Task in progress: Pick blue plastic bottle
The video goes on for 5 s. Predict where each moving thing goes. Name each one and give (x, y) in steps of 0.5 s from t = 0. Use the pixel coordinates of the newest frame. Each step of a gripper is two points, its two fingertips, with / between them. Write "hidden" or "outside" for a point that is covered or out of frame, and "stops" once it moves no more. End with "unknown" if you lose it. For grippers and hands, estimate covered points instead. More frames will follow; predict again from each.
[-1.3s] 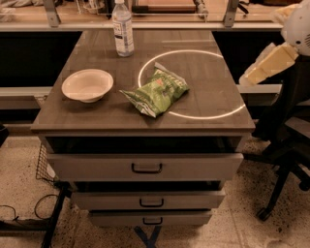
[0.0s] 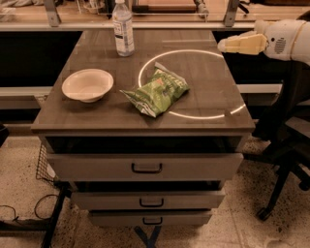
robot gripper: (219, 46)/(257, 24) (197, 48)/(237, 26) (175, 50)/(217, 27) (154, 49)/(196, 26) (132, 45)/(173, 21) (116, 43)/(157, 17) (111, 46)/(153, 20) (109, 39)/(150, 12) (109, 33)/(148, 6) (111, 28)/(148, 4) (111, 28)/(148, 7)

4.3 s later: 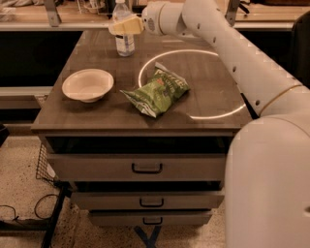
robot gripper: (110, 29)/(148, 4) (111, 28)/(149, 6) (110, 29)/(147, 8) (108, 30)/(145, 10) (106, 31)/(144, 11) (105, 31)/(140, 13) (109, 28)/(130, 16) (110, 27)/(125, 18) (109, 27)/(123, 19) (108, 27)/(123, 19) (111, 26)/(126, 17)

